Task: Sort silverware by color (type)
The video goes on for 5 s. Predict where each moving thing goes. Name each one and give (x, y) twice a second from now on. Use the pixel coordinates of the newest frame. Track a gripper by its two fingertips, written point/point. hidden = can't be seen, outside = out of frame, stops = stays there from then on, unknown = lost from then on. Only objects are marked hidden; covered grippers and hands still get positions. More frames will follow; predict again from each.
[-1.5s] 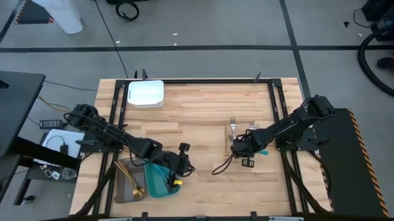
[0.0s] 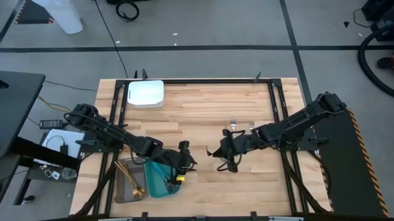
teal-handled fork: (222, 157) (219, 158) (217, 160) (214, 161) (212, 161) (211, 161) (206, 162) (198, 163) (190, 164) (177, 169) (169, 168)
robot's left gripper: (197, 164)/(196, 170) (204, 161)/(203, 167) (208, 161)/(207, 167) (210, 162)/(209, 168) (211, 162)/(210, 168) (211, 163)/(211, 165) (211, 164)/(211, 164) (202, 166)/(202, 166) (192, 166)/(192, 166) (173, 170)/(173, 170) (162, 165)/(162, 165)
robot's right gripper: (213, 156)/(213, 155) (207, 162)/(207, 161) (208, 164)/(207, 163) (209, 162)/(209, 161) (209, 162)/(209, 161) (209, 162)/(208, 161) (208, 162)/(207, 159) (212, 163)/(209, 155) stops

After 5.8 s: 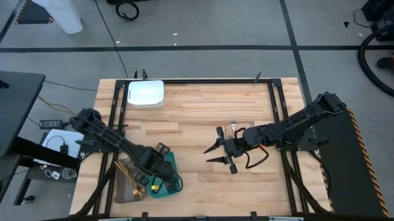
robot's left gripper: (156, 165)/(156, 165) (157, 167)/(157, 168) (159, 168)/(158, 169) (165, 161)/(161, 165) (180, 164)/(177, 168) (187, 166)/(185, 170) (190, 162)/(188, 167) (190, 162)/(189, 167) (190, 162)/(189, 167) (195, 170)/(193, 173) (193, 169)/(192, 172)
robot's right gripper: (206, 161)/(203, 154) (206, 161)/(203, 154) (206, 161)/(204, 154) (206, 158)/(204, 151) (211, 155)/(210, 148) (222, 150)/(222, 144) (234, 146)/(234, 140) (245, 139)/(247, 134) (251, 139)/(252, 134) (251, 139)/(252, 135) (244, 143)/(245, 139)

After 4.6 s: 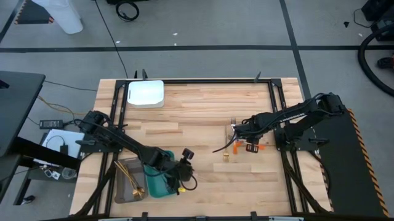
orange-handled fork: (246, 142) (246, 142) (246, 142) (246, 142) (245, 143) (244, 144) (236, 145) (224, 148) (214, 156) (211, 164) (208, 166)
orange-handled fork: (234, 136) (234, 136) (234, 136) (234, 136) hidden hidden hidden hidden (240, 128) stops
robot's left gripper: (194, 171)/(192, 173) (194, 169)/(193, 172) (193, 170)/(192, 172) (193, 170)/(193, 172) (195, 171)/(194, 173) (194, 171)/(194, 173) (194, 171)/(194, 173) (194, 171)/(194, 174) (200, 171)/(200, 174) (207, 166)/(207, 169) (212, 163)/(211, 170)
robot's right gripper: (251, 139)/(252, 135) (243, 143)/(244, 139) (242, 144)/(243, 139) (243, 143)/(243, 142) (245, 142)/(245, 142) (241, 142)/(241, 141) (233, 145)/(233, 144) (221, 147)/(221, 147) (209, 157)/(209, 157) (209, 166)/(209, 165) (210, 167)/(210, 167)

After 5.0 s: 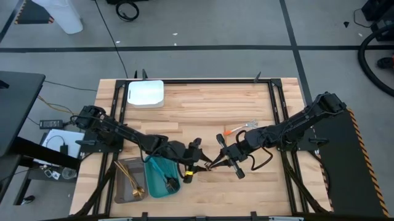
orange-handled fork: (208, 166) (210, 168) (210, 168) (208, 167) (201, 162) (191, 154) (175, 138) (159, 129) hidden hidden hidden
robot's left gripper: (212, 163)/(211, 170) (215, 167)/(212, 173) (215, 168)/(213, 174) (214, 170)/(214, 170) (213, 169)/(213, 169) (199, 159)/(199, 160) (179, 139)/(179, 139) (164, 123)/(164, 124) (154, 108)/(154, 108) (148, 93)/(148, 93) (142, 89)/(142, 89)
robot's right gripper: (210, 167)/(210, 167) (211, 169)/(211, 168) (212, 169)/(212, 169) (211, 168)/(210, 168) (210, 167)/(208, 162) (211, 156)/(210, 151) (211, 144)/(211, 139) (211, 144)/(210, 139) (210, 145)/(210, 140) stops

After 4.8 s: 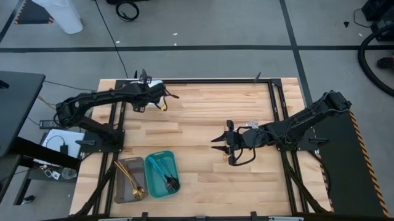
orange-handled fork: (240, 128) (240, 128) (240, 128) hidden hidden hidden hidden (240, 128) (240, 128) (234, 125) (225, 120)
robot's left gripper: (142, 90)/(142, 90) (142, 88)/(142, 88) (144, 91)/(144, 92) (146, 87)/(146, 89) (154, 88)/(154, 90) (171, 102)/(171, 104) (177, 118)/(177, 120) (180, 130)/(180, 132) (180, 131)/(180, 133) (179, 130)/(179, 133) (186, 130)/(187, 132)
robot's right gripper: (211, 147)/(211, 142) (208, 149)/(207, 144) (204, 143)/(204, 138) (203, 143)/(202, 139) (207, 138)/(207, 134) (223, 135)/(223, 131) (235, 133)/(235, 129) (240, 129)/(239, 125) (241, 130)/(241, 128) (239, 128)/(239, 127) (217, 122)/(217, 121)

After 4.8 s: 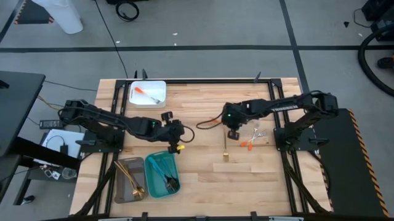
orange-handled fork: (228, 122) (220, 117) (211, 113) (205, 113) (205, 114) (204, 116) (195, 115) (180, 110) (166, 103) (154, 96) (155, 93)
robot's left gripper: (181, 130)/(182, 132) (192, 120)/(193, 123) (198, 107)/(202, 113) (202, 107)/(206, 114) (203, 109)/(205, 113) (204, 112)/(204, 112) (199, 113)/(199, 113) (190, 107)/(190, 107) (173, 97)/(173, 97) (164, 88)/(164, 89) (159, 84)/(159, 84)
robot's right gripper: (228, 127)/(228, 126) (206, 113)/(207, 113) (204, 108)/(205, 108) (201, 110)/(202, 110) (201, 111)/(201, 110) (200, 113)/(201, 111) (203, 120)/(205, 115) (207, 130)/(208, 125) (209, 131)/(210, 126) stops

